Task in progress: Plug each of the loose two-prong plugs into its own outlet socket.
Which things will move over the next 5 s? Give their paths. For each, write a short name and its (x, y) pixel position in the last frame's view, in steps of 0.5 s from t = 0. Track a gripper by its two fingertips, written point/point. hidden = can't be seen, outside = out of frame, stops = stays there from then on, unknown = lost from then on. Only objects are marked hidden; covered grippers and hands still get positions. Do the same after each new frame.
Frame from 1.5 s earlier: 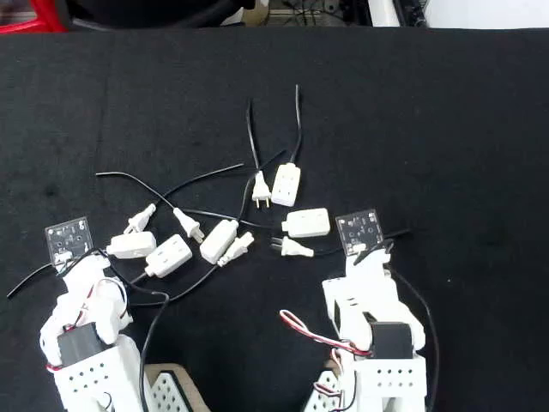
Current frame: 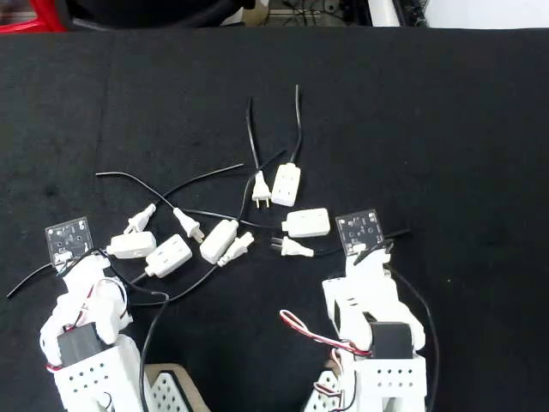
left gripper: (91, 285)/(99, 282) (91, 285)/(99, 282) (91, 285)/(99, 282) (91, 285)/(99, 282) (91, 285)/(99, 282) (96, 283)/(105, 281) (114, 278)/(124, 279) (140, 272)/(149, 276) (160, 264)/(172, 272) (163, 253)/(180, 260) (163, 244)/(185, 251)
right gripper: (352, 278)/(361, 276) (352, 278)/(361, 276) (352, 278)/(361, 276) (352, 278)/(361, 276) (352, 278)/(361, 276) (352, 278)/(361, 276) (351, 278)/(360, 276) (350, 278)/(359, 276) (347, 279)/(357, 276) (338, 281)/(348, 276) (330, 282)/(341, 274)

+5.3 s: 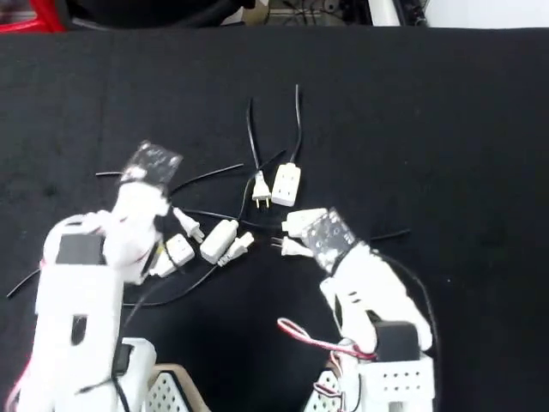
white two-prong plug with black cord: (261, 188) (261, 188) (261, 188) (266, 188) (272, 189) hidden hidden hidden hidden (264, 202) (268, 201)
white outlet socket with black cord: (286, 185) hidden hidden hidden hidden hidden hidden (305, 187) hidden hidden hidden
left gripper: (134, 252)/(154, 258) (131, 265)/(147, 270) (128, 278)/(140, 283) stops
right gripper: (334, 271)/(348, 261) (298, 238)/(318, 227) (262, 205)/(287, 192) (259, 192)/(288, 181) (265, 190)/(282, 182) (279, 180)/(293, 173) (295, 167)/(309, 161) (312, 154)/(325, 149) (286, 178)/(300, 171) (256, 203)/(270, 194) (260, 202)/(274, 194)

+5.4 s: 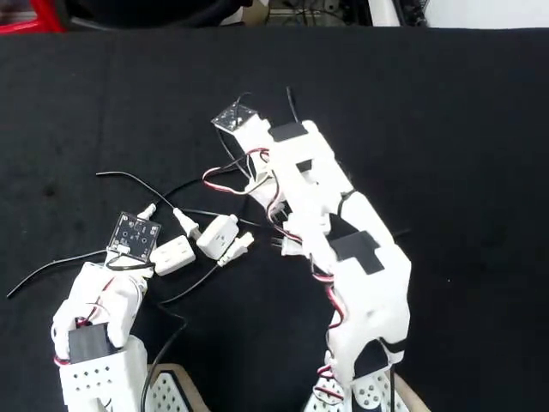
white two-prong plug with black cord: (271, 201) (270, 203) (269, 206) (269, 209) (267, 205) (267, 205) (268, 204) (266, 206) (264, 206) (262, 205) (259, 207)
right gripper: (262, 202)/(277, 193) (264, 201)/(280, 191) (265, 199)/(283, 190) (266, 198)/(287, 188) (259, 208)/(283, 194) (258, 209)/(282, 195) (260, 207)/(282, 194) (258, 209)/(281, 196) (255, 209)/(279, 196) (254, 208)/(277, 194) (251, 209)/(272, 196)

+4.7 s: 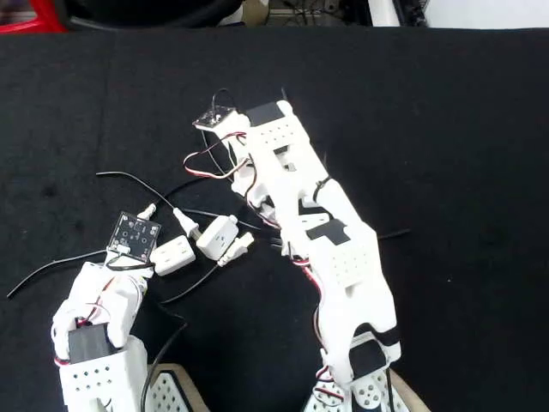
white two-prong plug with black cord: (261, 205) (258, 209) (258, 209) (257, 211) (256, 212) (256, 212) (247, 196) (235, 176) (218, 173) (233, 174) (219, 196)
left gripper: (125, 281)/(137, 285) (125, 281)/(137, 285) (125, 281)/(137, 285) (125, 281)/(137, 285) (125, 281)/(137, 285) (125, 281)/(137, 285) (126, 281)/(138, 285) (126, 282)/(138, 286) (128, 273)/(143, 277) (137, 221)/(157, 221) (172, 208)/(192, 211)
right gripper: (253, 207)/(276, 193) (250, 211)/(269, 198) (250, 211)/(269, 198) (249, 215)/(263, 204) (249, 215)/(261, 205) (249, 215)/(261, 205) (240, 200)/(252, 190) (229, 180)/(242, 172) (213, 178)/(226, 170) (222, 176)/(239, 173) (209, 195)/(230, 190)

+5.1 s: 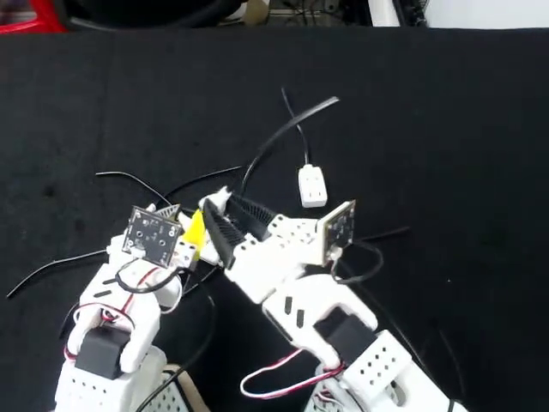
white two-prong plug with black cord: (216, 201) (211, 207) (207, 210) (220, 215) hidden hidden hidden hidden hidden hidden (178, 245)
left gripper: (179, 205)/(199, 209) (185, 206)/(199, 212) (177, 204)/(193, 208) (135, 222)/(152, 223) (91, 276)/(106, 276) (93, 282)/(106, 282) (93, 282)/(107, 282) (93, 282)/(107, 282) (93, 282)/(107, 282) (96, 282)/(110, 283) (110, 281)/(126, 285)
right gripper: (206, 199)/(228, 194) (200, 205)/(223, 201) (197, 209)/(216, 206) (205, 222)/(220, 219) (191, 244)/(203, 236) (183, 245)/(195, 238) (172, 248)/(184, 240) (178, 246)/(190, 238) (177, 247)/(189, 240) (175, 250)/(191, 240) (193, 256)/(223, 238)

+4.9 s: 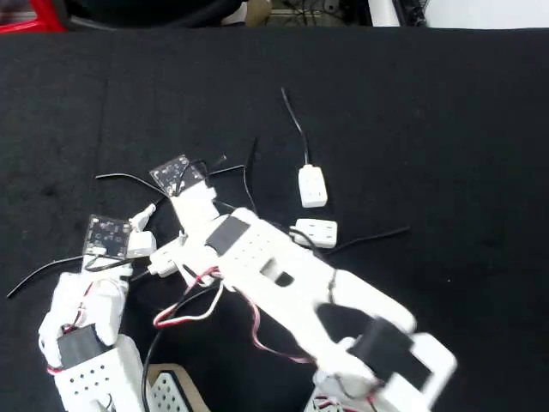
white two-prong plug with black cord: (178, 245) hidden hidden hidden hidden hidden hidden (182, 134) stops
white outlet socket with black cord: (171, 257) (172, 256) (173, 256) (174, 254) hidden hidden hidden (178, 148) stops
left gripper: (104, 282)/(119, 285) (134, 278)/(154, 287) (154, 266)/(177, 280) (160, 256)/(177, 270) (156, 219)/(169, 229) (152, 187)/(165, 197) (153, 175)/(166, 186) (154, 164)/(167, 176) (122, 209)/(138, 216) (126, 246)/(146, 255) (129, 228)/(152, 238)
right gripper: (178, 260)/(207, 241) (257, 239)/(286, 225) (305, 225)/(335, 215) stops

